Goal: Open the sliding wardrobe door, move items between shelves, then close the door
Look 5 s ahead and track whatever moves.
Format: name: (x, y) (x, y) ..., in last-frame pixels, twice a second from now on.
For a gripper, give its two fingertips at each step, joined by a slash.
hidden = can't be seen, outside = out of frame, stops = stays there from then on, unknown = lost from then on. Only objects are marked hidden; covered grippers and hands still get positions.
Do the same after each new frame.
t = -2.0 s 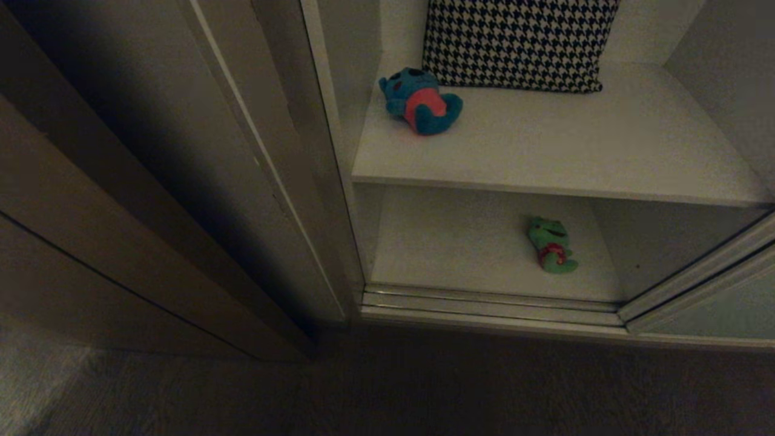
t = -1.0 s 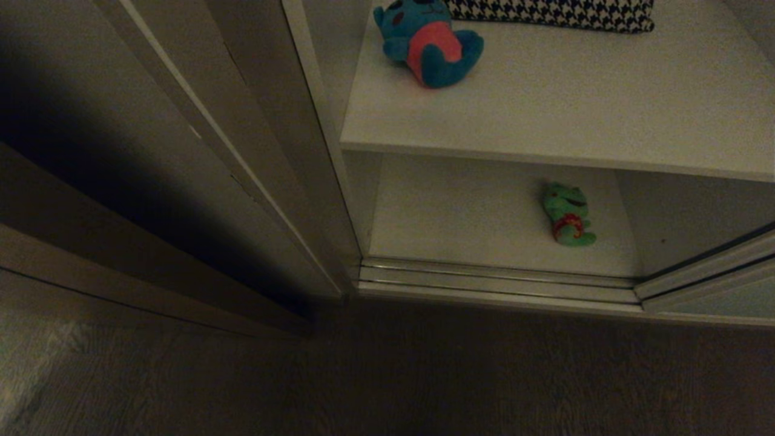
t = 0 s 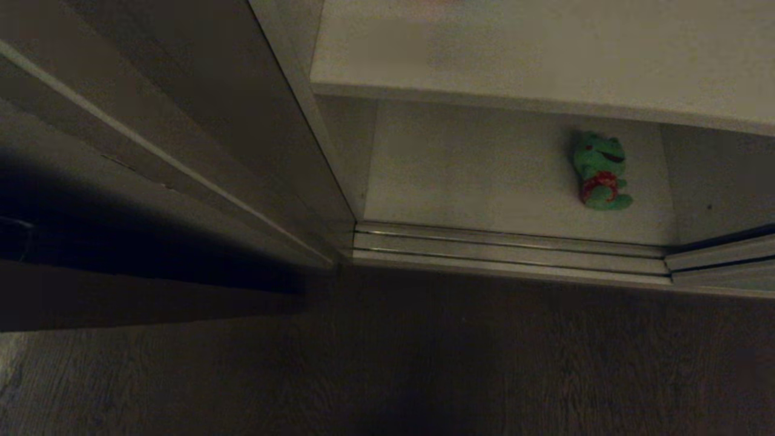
green frog plush toy: (601, 171) (621, 150) (626, 144) stops
robot's right gripper: outside outside outside outside outside outside outside (729, 416)/(730, 416) (672, 351)/(674, 351) (670, 277)/(671, 277) (636, 252)/(668, 251)

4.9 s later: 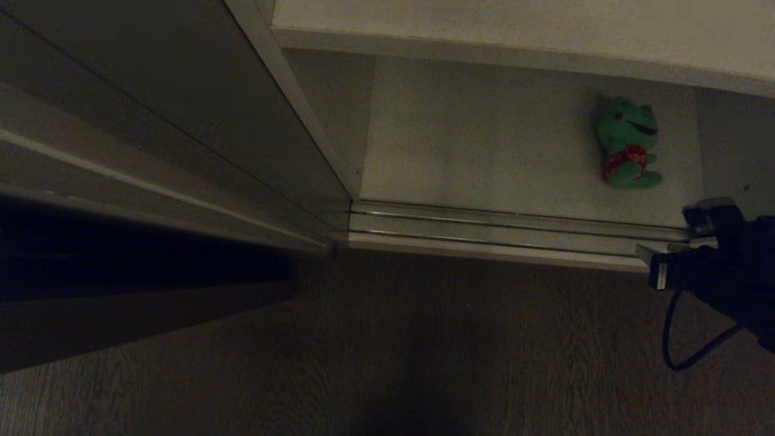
green frog plush toy: (628, 143) (628, 143) (628, 143) (628, 143) (629, 142) (632, 140) (637, 138) (646, 159) (655, 203) (680, 266) (722, 311)
robot's right gripper: (640, 255)/(668, 254) (614, 231)/(660, 228) (606, 202)/(657, 199) (608, 183)/(661, 180) (596, 182)/(648, 178) (609, 175)/(634, 173) (629, 175)/(634, 174) (639, 192)/(645, 191) (655, 247)/(661, 246) (681, 329)/(688, 328) (736, 366)/(745, 365)

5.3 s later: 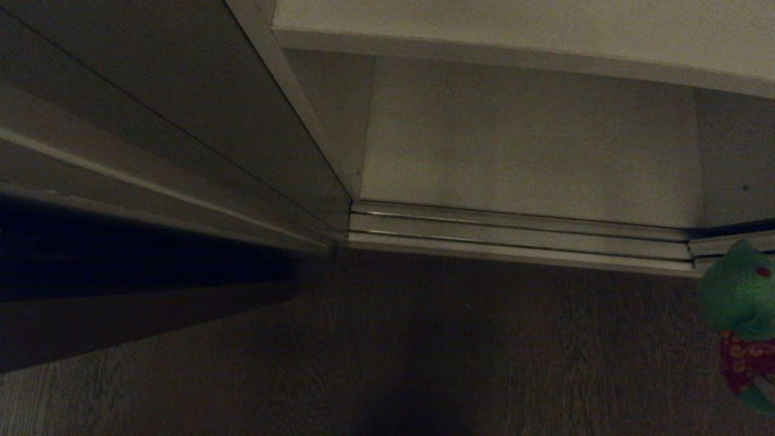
green frog plush toy: (748, 325) (763, 362) (774, 394) stops
robot's right gripper: (763, 389)/(773, 388) outside outside outside stops

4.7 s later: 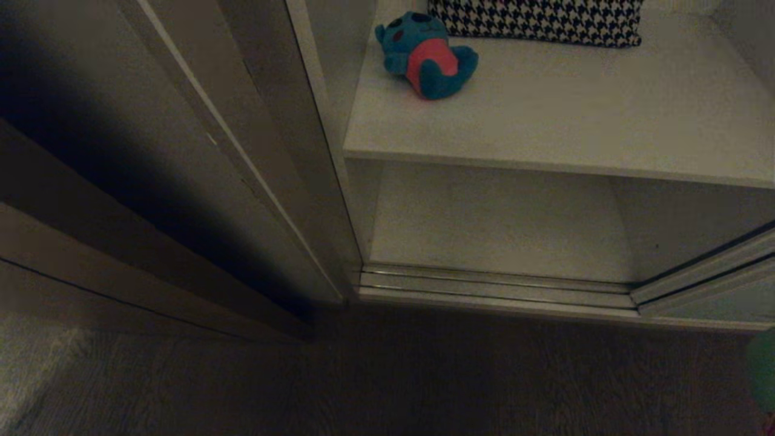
green frog plush toy: (774, 394) (774, 394) (774, 394) (774, 394) (774, 394) (774, 394) (774, 395) (774, 397) hidden (757, 107) (708, 114)
robot's right gripper: outside outside outside outside outside outside outside outside outside outside (697, 137)/(705, 138)

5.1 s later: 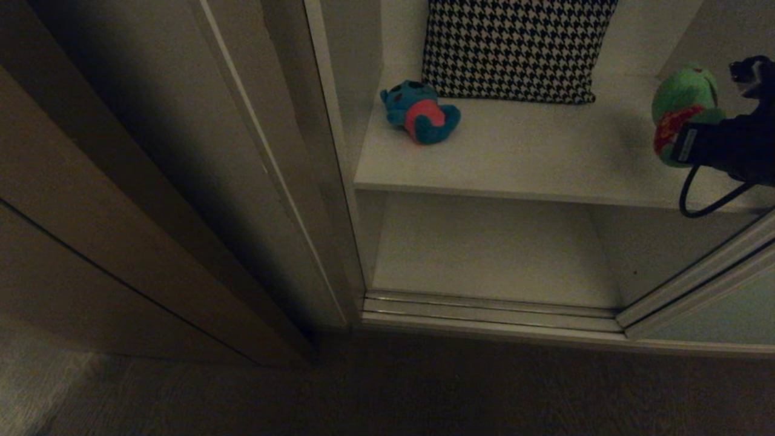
green frog plush toy: (688, 117) (652, 131) (644, 130) (642, 129) (637, 131) stops
robot's right gripper: (679, 141)/(686, 142) (641, 156)/(647, 157) (631, 158)/(648, 160) (624, 143)/(667, 148) (647, 117)/(704, 123) outside outside outside outside outside outside

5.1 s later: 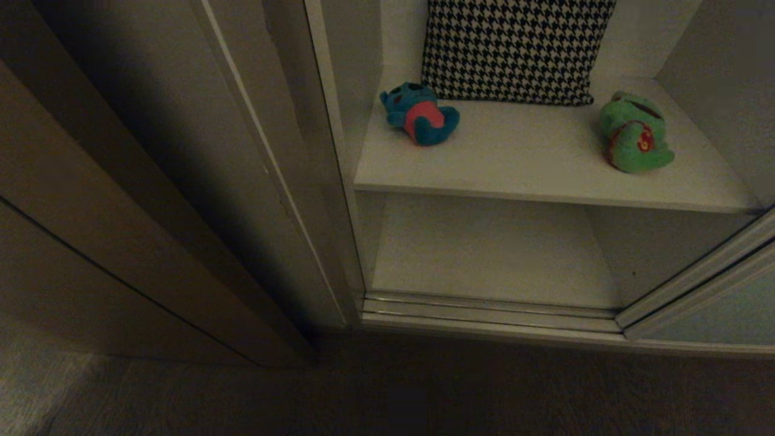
green frog plush toy: (636, 132) (630, 129) (574, 108) (552, 104) (542, 104) (551, 115) (543, 117) (510, 106) (482, 104) stops

